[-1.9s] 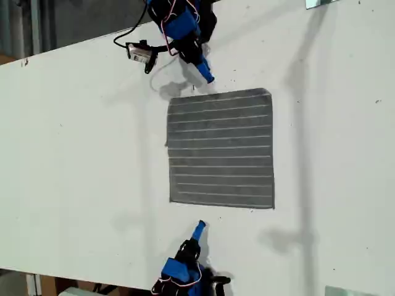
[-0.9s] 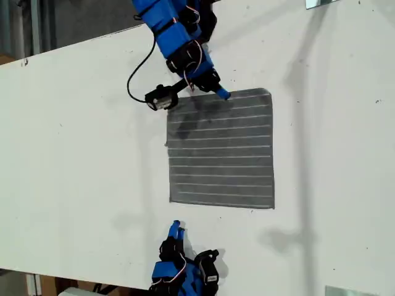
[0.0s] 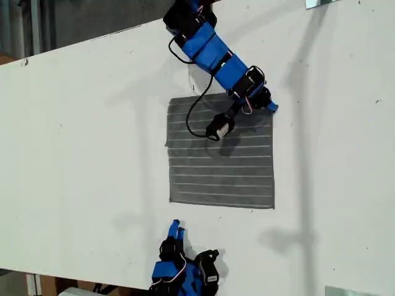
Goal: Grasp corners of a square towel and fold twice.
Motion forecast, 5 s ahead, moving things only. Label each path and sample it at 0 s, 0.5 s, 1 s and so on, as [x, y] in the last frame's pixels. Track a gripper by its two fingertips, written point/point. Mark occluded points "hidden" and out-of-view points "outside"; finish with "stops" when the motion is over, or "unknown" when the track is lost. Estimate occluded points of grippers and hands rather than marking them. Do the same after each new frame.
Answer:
gray striped towel: [221, 149] [220, 149] [220, 149] [220, 149] [220, 149] [220, 149] [219, 149] [221, 151] [227, 154] [214, 154] [206, 154]
robot's left gripper: [180, 222]/[182, 226] [181, 221]/[183, 226] [192, 224]/[193, 227] [232, 205]/[228, 212] [261, 190]/[254, 199] [268, 194]/[260, 203] [275, 195]/[274, 196] [278, 195]/[278, 196] [275, 192]/[275, 192] [236, 185]/[236, 185] [205, 197]/[204, 197]
robot's right gripper: [250, 92]/[265, 105] [248, 93]/[258, 101] [250, 94]/[250, 95] [249, 95]/[250, 95] [249, 94]/[249, 94] [249, 94]/[249, 94] [250, 94]/[250, 94] [250, 93]/[251, 93] [252, 94]/[252, 94] [225, 106]/[225, 106] [189, 109]/[189, 110]

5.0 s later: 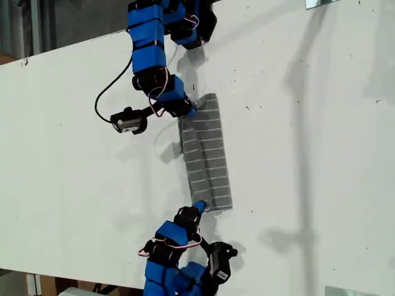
gray striped towel: [206, 154] [192, 155] [187, 156] [196, 155] [197, 154] [197, 154] [197, 154] [196, 147] [193, 120] [197, 115] [187, 123]
robot's left gripper: [205, 197]/[204, 197] [180, 199]/[180, 199] [173, 199]/[173, 199] [193, 200]/[193, 200] [203, 198]/[203, 198] [203, 202]/[200, 209] [195, 219]/[194, 225] [200, 231]/[200, 236] [202, 230]/[203, 235] [202, 226]/[202, 231] [198, 224]/[199, 229]
robot's right gripper: [189, 109]/[189, 110] [169, 113]/[169, 114] [166, 110]/[166, 110] [184, 103]/[185, 103] [193, 97]/[193, 98] [191, 95]/[203, 112] [181, 88]/[190, 109] [186, 90]/[192, 103] [190, 69]/[190, 69] [197, 66]/[197, 66] [174, 95]/[174, 95]

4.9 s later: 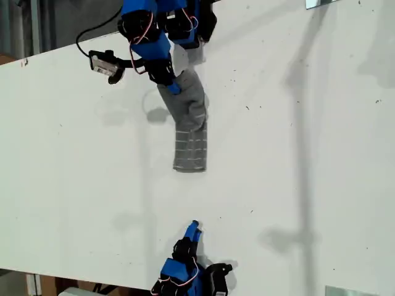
gray striped towel: [187, 121] [187, 139] [187, 158] [190, 161] [188, 162] [191, 162] [194, 163] [194, 161] [203, 154] [206, 149] [206, 149]
robot's right gripper: [175, 90]/[175, 90] [166, 127]/[167, 128] [178, 154]/[178, 154] [186, 164]/[186, 164] [179, 168]/[179, 168] [178, 171]/[181, 175] [176, 169]/[184, 179] [186, 153]/[190, 163] [201, 142]/[205, 152] [193, 137]/[197, 149] [174, 100]/[172, 107]

